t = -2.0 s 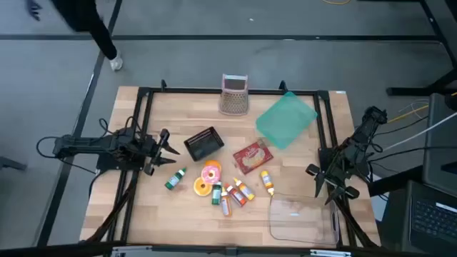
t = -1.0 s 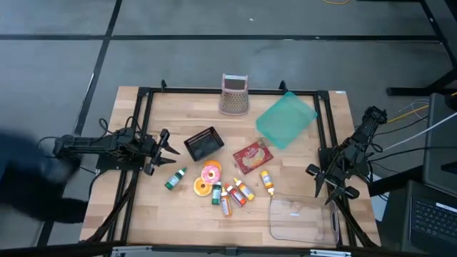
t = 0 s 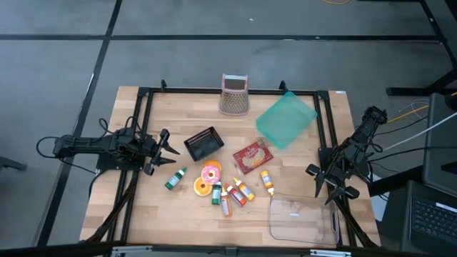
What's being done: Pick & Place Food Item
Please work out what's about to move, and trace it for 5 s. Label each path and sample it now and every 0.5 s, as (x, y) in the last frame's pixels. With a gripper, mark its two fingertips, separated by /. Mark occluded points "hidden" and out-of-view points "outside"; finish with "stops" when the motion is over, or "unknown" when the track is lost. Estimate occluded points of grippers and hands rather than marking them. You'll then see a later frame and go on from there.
robot's left gripper: (180, 155)/(178, 162) (181, 149)/(179, 155) (178, 137)/(178, 144) (176, 127)/(177, 134) (175, 124)/(177, 131) (177, 126)/(178, 133) (177, 126)/(178, 133) (178, 127)/(179, 133) (179, 129)/(181, 135) (181, 127)/(182, 134) (198, 131)/(198, 138)
robot's right gripper: (325, 205)/(315, 199) (325, 205)/(315, 199) (325, 205)/(315, 199) (325, 205)/(315, 199) (325, 205)/(315, 199) (325, 205)/(315, 199) (294, 154)/(294, 145) (293, 151)/(294, 142) (305, 153)/(305, 142) (286, 131)/(290, 123) (246, 128)/(249, 119)

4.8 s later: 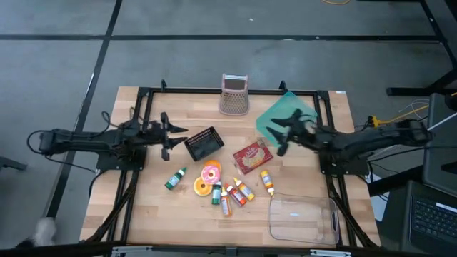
robot's left gripper: (190, 131)/(190, 138) (208, 133)/(208, 139) (210, 139)/(210, 146) (213, 164)/(211, 170) (218, 166)/(215, 171) (216, 167)/(214, 173) (216, 166)/(214, 172) (215, 167)/(213, 173) (216, 163)/(212, 172) (215, 165)/(212, 172) (215, 168)/(214, 169)
robot's right gripper: (264, 127)/(268, 119) (237, 117)/(241, 109) (240, 115)/(245, 107) (238, 116)/(243, 108) (237, 118)/(241, 110) stops

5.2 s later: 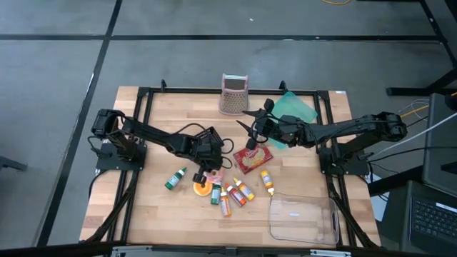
pink frosted donut: (214, 174) (224, 155) (211, 129) (206, 139) (204, 142) (205, 143) stops
robot's left gripper: (217, 168)/(217, 168) (226, 145)/(225, 145) (211, 124)/(211, 125) (205, 134)/(205, 134) (203, 137)/(203, 137) (206, 142)/(206, 142) (207, 136)/(208, 142) (213, 149)/(211, 157) (202, 178)/(198, 185) (204, 190)/(200, 197) (203, 188)/(202, 193)

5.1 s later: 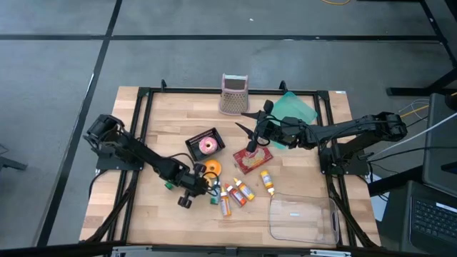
yellow donut: (203, 185) (206, 173) (211, 143) stops
orange donut: (212, 168) (212, 168) (212, 168) (212, 168) (212, 168) (212, 168) (212, 168) (212, 168) (212, 168) (212, 168) (213, 159)
robot's left gripper: (202, 189)/(202, 191) (208, 178)/(208, 179) (213, 147)/(213, 147) (208, 144)/(208, 145) (211, 144)/(211, 145) (211, 147)/(211, 149) (213, 139)/(212, 149) (210, 163)/(207, 172) (212, 170)/(210, 178) (212, 168)/(209, 175) (211, 171)/(210, 172)

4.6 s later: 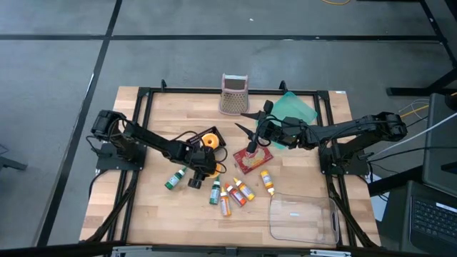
orange donut: (212, 168) (213, 156) (214, 144) (213, 141) stops
robot's left gripper: (212, 168)/(209, 175) (213, 172)/(213, 172) (217, 150)/(217, 150) (210, 141)/(210, 141) (211, 145)/(211, 145) (211, 143)/(210, 149) (211, 137)/(210, 145) (217, 131)/(215, 141) (202, 137)/(202, 147) (177, 141)/(176, 151) (173, 147)/(171, 156)
robot's right gripper: (235, 123)/(239, 114) (235, 123)/(239, 114) (235, 123)/(239, 114) (235, 124)/(239, 114) (235, 124)/(238, 115) (235, 124)/(238, 115) (235, 124)/(238, 115) (236, 122)/(240, 113) (226, 133)/(231, 124) (225, 154)/(231, 147) (228, 168)/(234, 162)

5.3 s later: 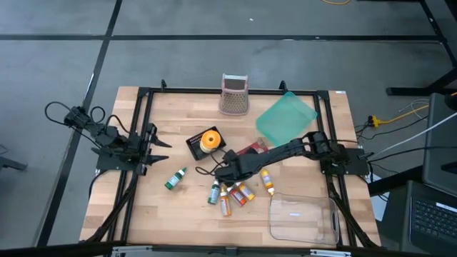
red food box: (253, 156) (253, 156) (252, 155) (251, 153) hidden hidden hidden (267, 124) (275, 116) hidden hidden
robot's right gripper: (235, 167)/(241, 161) (235, 169)/(243, 162) (239, 163)/(240, 162) (240, 160)/(240, 160) (232, 154)/(232, 154) (237, 144)/(237, 144) (256, 130)/(256, 130) (273, 118)/(273, 118) (278, 105)/(278, 105) (296, 104)/(296, 104) (309, 103)/(309, 103)

